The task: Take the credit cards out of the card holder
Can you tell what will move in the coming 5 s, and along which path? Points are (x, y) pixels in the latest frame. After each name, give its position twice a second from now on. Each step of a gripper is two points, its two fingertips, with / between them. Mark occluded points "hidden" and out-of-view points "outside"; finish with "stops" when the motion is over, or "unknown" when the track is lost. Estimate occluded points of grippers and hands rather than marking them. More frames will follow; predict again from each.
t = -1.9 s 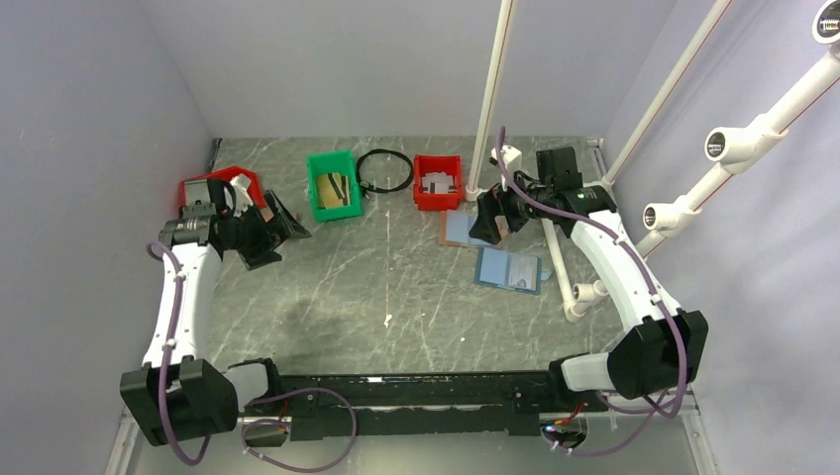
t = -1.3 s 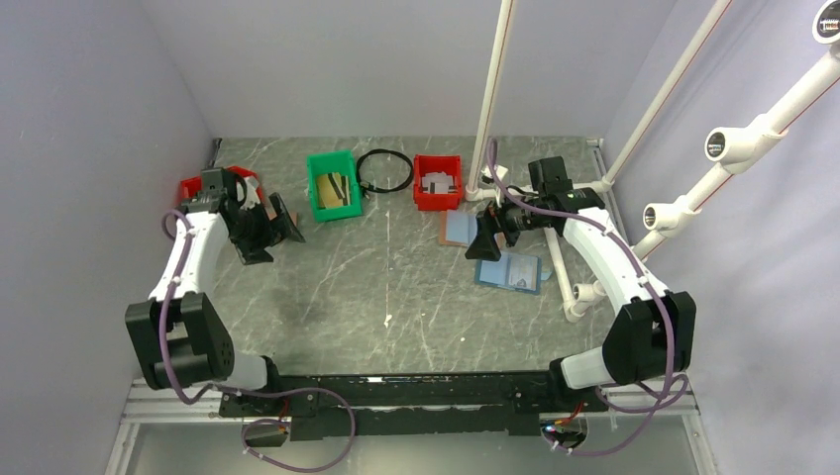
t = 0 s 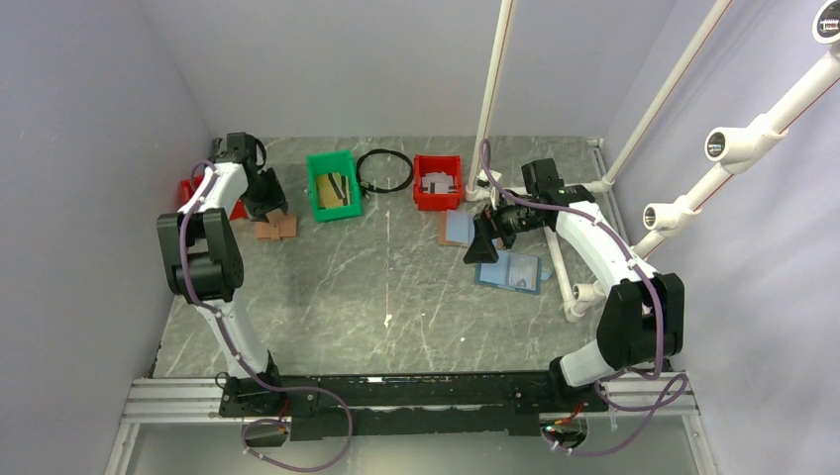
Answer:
brown card holder: (276, 227) (276, 227) (276, 227) (292, 243) (335, 270) (378, 287) (391, 291) (391, 291) (392, 292) (395, 293) (401, 291)
robot's left gripper: (269, 220)/(286, 213) (271, 229)/(285, 225) (273, 232)/(282, 230) (287, 242)/(287, 242) (342, 268)/(342, 268) (398, 283)/(402, 282) (386, 266)/(406, 269) (373, 282)/(398, 299) (376, 293)/(396, 310) (385, 299)/(386, 300) (399, 298)/(399, 298)
robot's right gripper: (465, 259)/(477, 240) (465, 260)/(477, 240) (464, 260)/(477, 240) (464, 260)/(476, 240) (464, 262)/(475, 242) (464, 266)/(475, 246) (465, 268)/(475, 248) (465, 269)/(475, 248) (465, 269)/(476, 249) (465, 271)/(476, 252) (461, 279)/(468, 257)

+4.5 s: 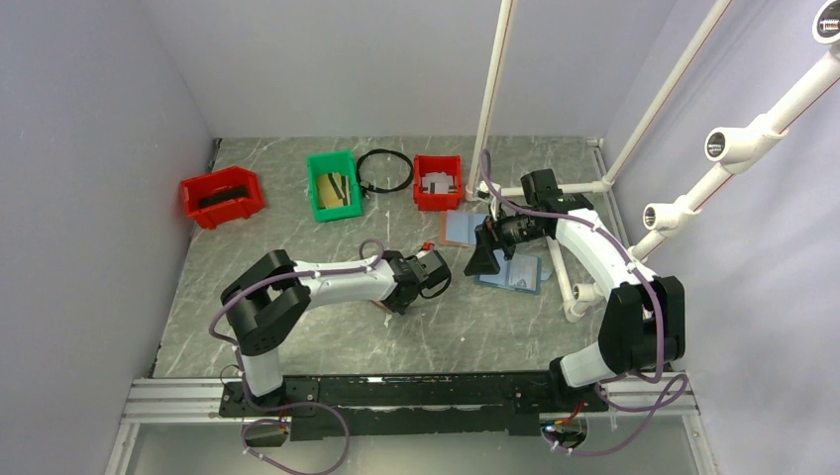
robot's left gripper: (386, 299)/(386, 299) (400, 298)/(400, 298) (400, 288)/(400, 288) (379, 294)/(379, 294) (370, 300)/(370, 300) (358, 315)/(359, 314) (365, 314)/(365, 314) (360, 309)/(371, 301) (373, 294)/(374, 294) (377, 298)/(377, 298) (373, 302)/(373, 301)
robot's right gripper: (465, 271)/(476, 252) (460, 279)/(468, 258) (438, 294)/(442, 276) (409, 273)/(411, 271) (410, 285)/(413, 283) (412, 287)/(416, 284) (400, 289)/(403, 286) (381, 304)/(384, 302) (379, 301)/(382, 299) (385, 298)/(388, 295) (399, 290)/(405, 283)

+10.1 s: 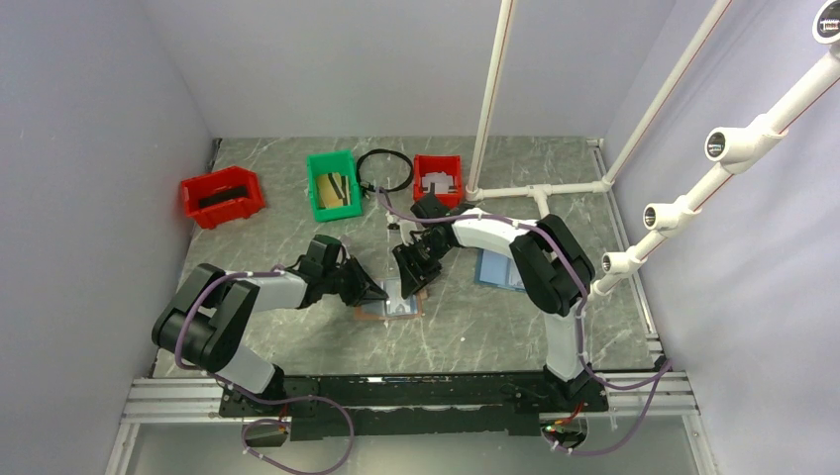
robot's left gripper: (386, 296)/(387, 295) (384, 297)/(387, 294) (377, 302)/(392, 287) (374, 305)/(390, 291) (376, 308)/(390, 296) (378, 311)/(394, 299) (378, 312)/(397, 300) (377, 317)/(393, 308) (373, 322)/(380, 317) (362, 316)/(370, 310) (362, 310)/(363, 309)
robot's right gripper: (403, 297)/(411, 293) (400, 294)/(406, 292) (393, 291)/(397, 291) (392, 294)/(395, 294) (396, 291)/(403, 290) (393, 293)/(399, 292) (380, 296)/(384, 296) (371, 298)/(377, 300) (370, 298)/(376, 299) (377, 309)/(385, 308) (381, 309)/(387, 307)

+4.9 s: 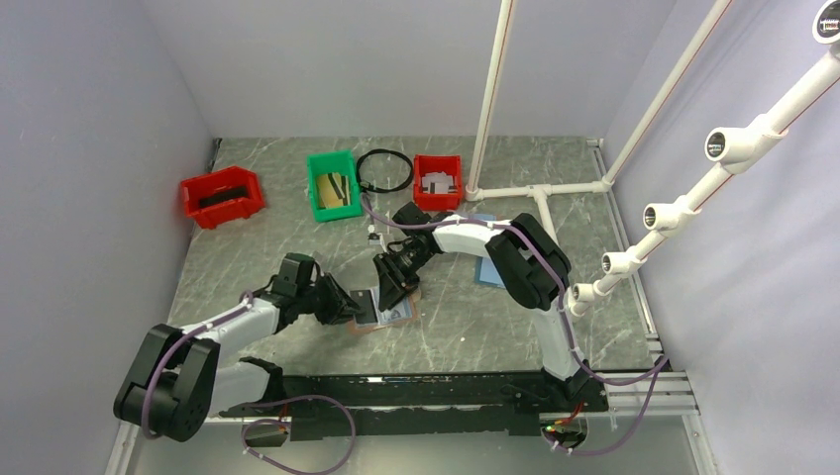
brown card holder: (379, 307) (386, 295) (392, 282) (397, 273) (400, 268) (403, 264) (401, 274) (398, 288) (395, 298) (395, 297) (393, 283)
black credit card: (364, 307) (372, 294) (381, 280) (387, 270) (392, 265) (396, 260) (393, 268) (389, 282) (382, 295) (382, 293) (384, 279)
robot's left gripper: (360, 312)/(363, 309) (373, 294)/(373, 294) (381, 278)/(381, 278) (388, 274)/(388, 274) (393, 268)/(393, 268) (396, 263)/(396, 263) (396, 266)/(398, 264) (385, 289)/(387, 286) (376, 308)/(380, 304) (376, 303)/(376, 303) (379, 287)/(379, 287)
robot's right gripper: (381, 309)/(387, 307) (388, 293)/(392, 290) (396, 280)/(399, 279) (398, 274)/(400, 275) (401, 268)/(403, 270) (406, 263)/(406, 263) (405, 267)/(405, 267) (402, 284)/(402, 284) (399, 296)/(399, 296) (397, 300)/(400, 300) (396, 286)/(400, 288)

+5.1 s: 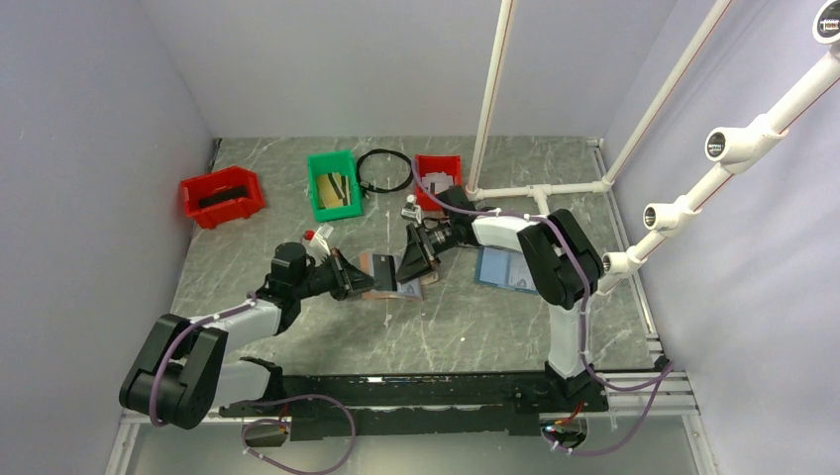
brown card holder: (392, 277) (393, 267) (394, 261) (398, 258) (400, 257) (400, 257) (400, 256) (400, 260) (393, 268) (385, 282) (388, 283)
black credit card: (385, 273) (387, 261) (392, 255) (396, 253) (397, 252) (398, 252) (399, 251) (397, 254) (399, 263) (410, 277) (405, 274)
robot's left gripper: (380, 282)/(380, 282) (383, 271)/(383, 271) (391, 265)/(391, 265) (393, 262)/(393, 262) (394, 262)/(394, 262) (395, 264)/(395, 264) (396, 263)/(396, 263) (393, 270)/(397, 265) (380, 279)/(385, 272) (366, 291)/(372, 283) (339, 271)/(358, 255)
robot's right gripper: (395, 279)/(399, 282) (399, 268)/(402, 272) (401, 260)/(404, 265) (403, 256)/(404, 261) (406, 256)/(408, 260) (407, 260)/(409, 262) (407, 259)/(407, 259) (406, 261)/(406, 261) (410, 268)/(410, 269) (420, 283)/(420, 283) (415, 276)/(415, 276)

